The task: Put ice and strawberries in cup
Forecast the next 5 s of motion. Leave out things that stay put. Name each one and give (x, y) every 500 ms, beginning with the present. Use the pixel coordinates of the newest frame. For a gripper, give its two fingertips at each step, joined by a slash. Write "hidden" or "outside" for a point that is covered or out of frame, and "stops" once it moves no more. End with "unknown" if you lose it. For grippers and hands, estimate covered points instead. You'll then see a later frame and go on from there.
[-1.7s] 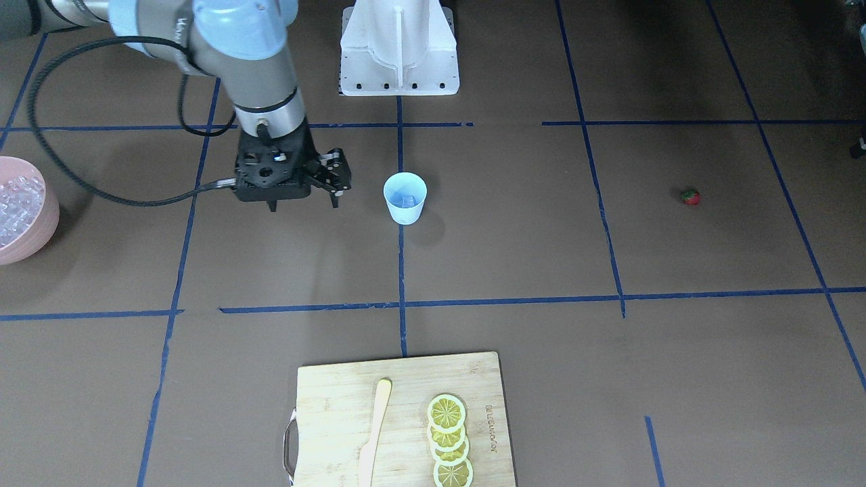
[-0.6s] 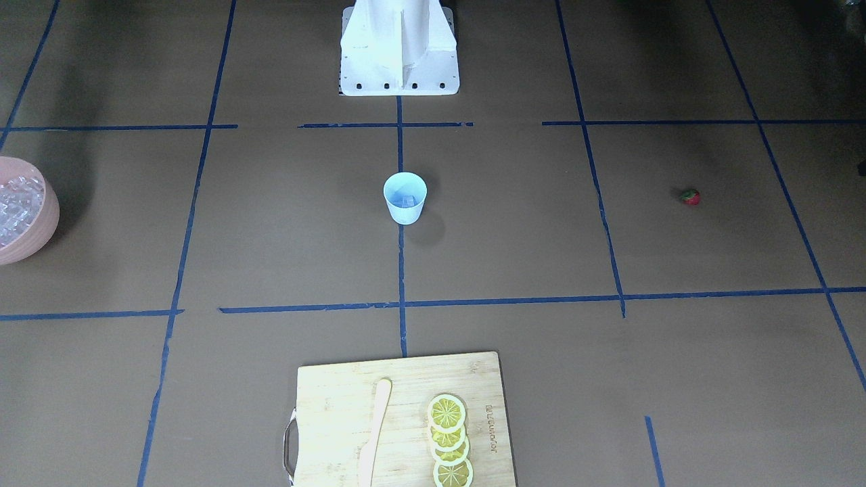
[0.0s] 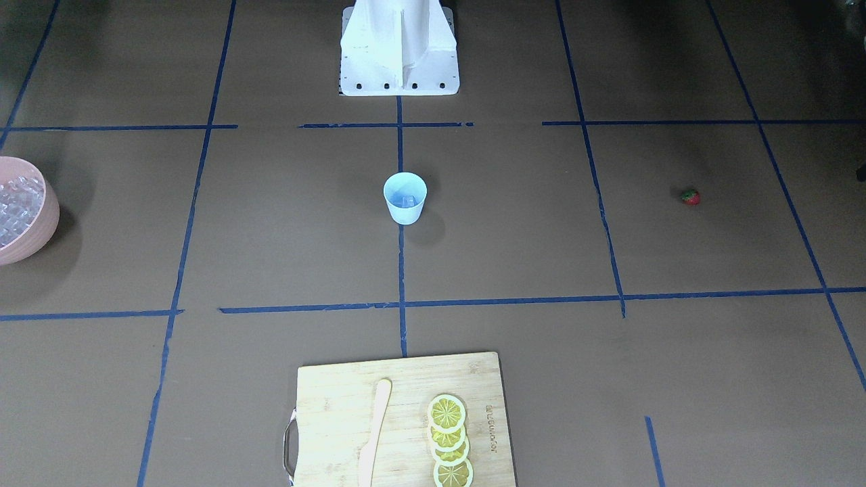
red strawberry: (690, 196) (690, 196) (690, 196) (690, 196) (690, 196) (690, 196) (690, 196) (688, 191) (685, 182) (676, 163) (641, 137)
robot's left gripper: outside/(862, 177) outside/(851, 180) (828, 206)/(781, 196) (740, 218)/(696, 212) (724, 211)/(682, 207) (727, 206)/(685, 203) (722, 204)/(681, 200) (705, 204)/(687, 202) (697, 197)/(682, 195) (686, 170)/(670, 168) (660, 141)/(642, 140)

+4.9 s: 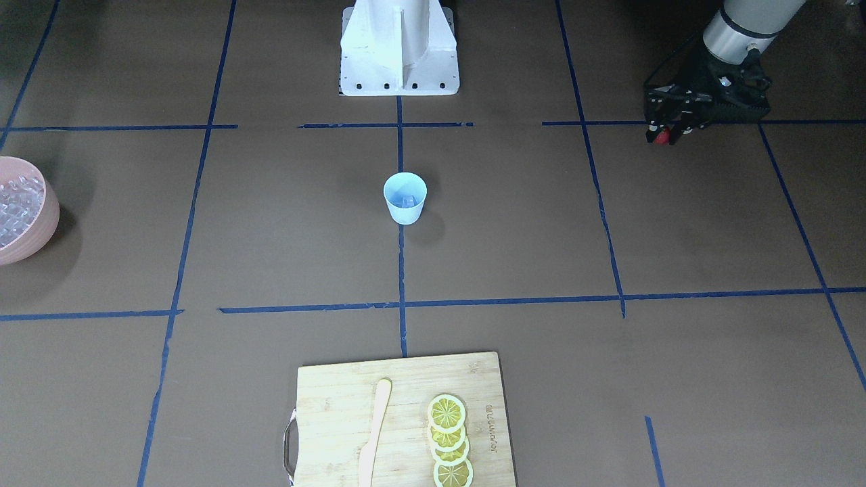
red strawberry: (662, 137) (578, 139) (494, 141) (423, 145) (401, 157) (398, 181) (399, 203) stops
robot's left gripper: (671, 143)/(653, 142) (591, 130)/(572, 128) (481, 133)/(462, 133) (416, 159)/(397, 160) (405, 166)/(387, 168) (413, 166)/(381, 169) (425, 162)/(374, 167) (493, 160)/(442, 158) (626, 166)/(573, 156) (776, 165)/(718, 153) outside/(839, 154)

